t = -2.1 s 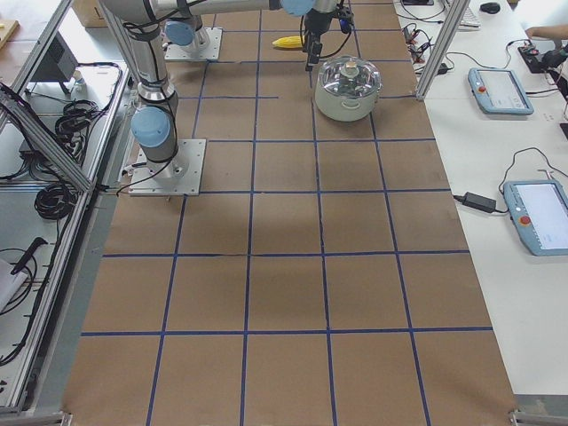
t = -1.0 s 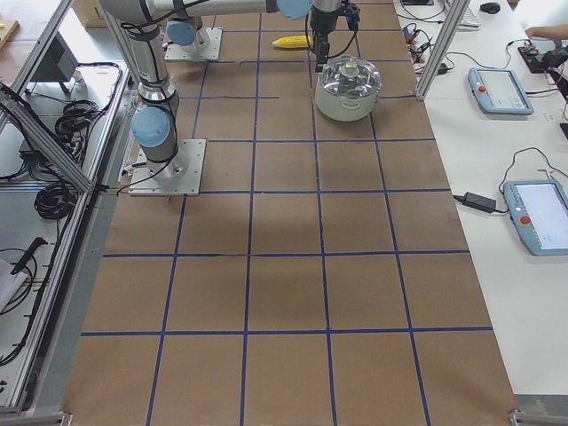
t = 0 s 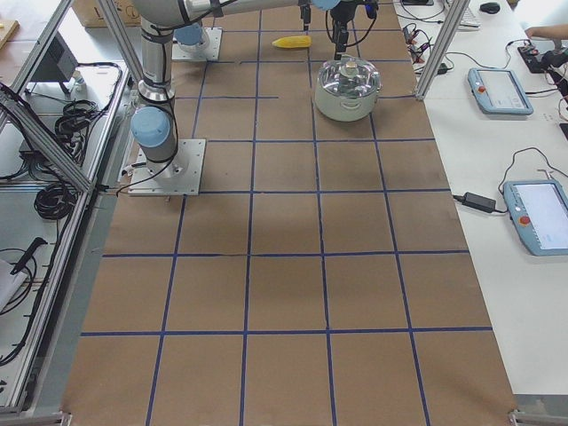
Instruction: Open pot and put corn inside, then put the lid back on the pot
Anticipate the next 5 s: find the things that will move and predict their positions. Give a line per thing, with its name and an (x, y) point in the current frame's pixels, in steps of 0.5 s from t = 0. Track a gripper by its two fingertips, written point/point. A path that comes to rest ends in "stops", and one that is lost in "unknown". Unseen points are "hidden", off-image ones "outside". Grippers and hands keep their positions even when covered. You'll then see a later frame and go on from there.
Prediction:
glass pot lid: (350, 76) (350, 76) (350, 76) (350, 76) (350, 76) (350, 75) (359, 88) (368, 103) (366, 116) (353, 126) (342, 136)
right gripper: (338, 60)/(340, 52) (344, 65)/(346, 57) (350, 70)/(351, 61) (354, 73)/(355, 65) (351, 72)/(352, 64) (353, 70)/(354, 63) (362, 84)/(363, 76) (371, 99)/(374, 91) (369, 113)/(372, 104) (356, 123)/(358, 114) (344, 132)/(346, 123)
left gripper: (306, 31)/(306, 24) (304, 37)/(304, 30) (301, 43)/(301, 35) (299, 48)/(299, 40) (297, 48)/(297, 40) (297, 48)/(297, 41) (298, 45)/(298, 38) (299, 41)/(299, 35) (309, 37)/(309, 31) (325, 48)/(325, 42) (339, 59)/(339, 53)

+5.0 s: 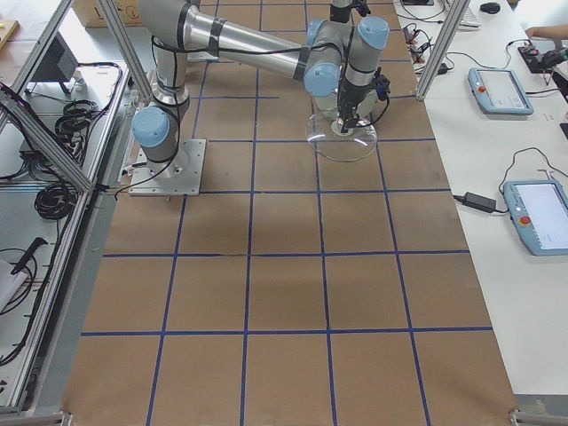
glass pot lid: (342, 136) (341, 136) (339, 137) (339, 137) (340, 134) (345, 127) (349, 121) (352, 104) (356, 84) (358, 70) (354, 72)
right gripper: (344, 132)/(346, 123) (343, 133)/(345, 124) (342, 133)/(344, 124) (342, 133)/(343, 124) (343, 131)/(345, 122) (347, 124)/(349, 116) (351, 118)/(353, 109) (355, 101)/(356, 93) (358, 82)/(359, 73) (360, 67)/(361, 59) (356, 69)/(357, 61)
left gripper: (339, 59)/(339, 52) (343, 63)/(343, 57) (347, 68)/(347, 61) (350, 67)/(350, 60) (351, 65)/(351, 58) outside outside outside outside outside outside

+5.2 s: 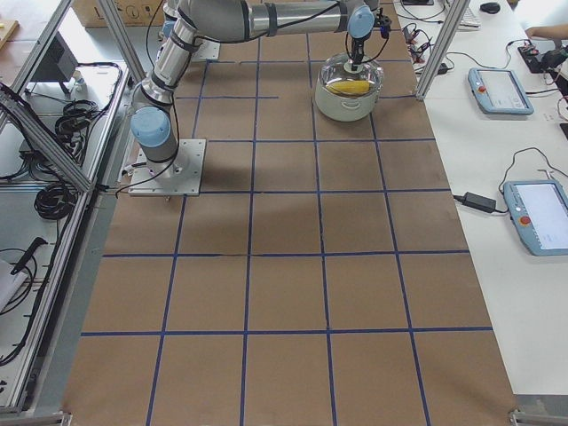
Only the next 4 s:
right gripper: (355, 70)/(356, 62) (354, 71)/(355, 63) (354, 72)/(355, 64) (352, 71)/(353, 63) (353, 72)/(354, 64) (355, 75)/(356, 66) (355, 77)/(356, 68) (314, 78)/(316, 68) (309, 77)/(311, 67)

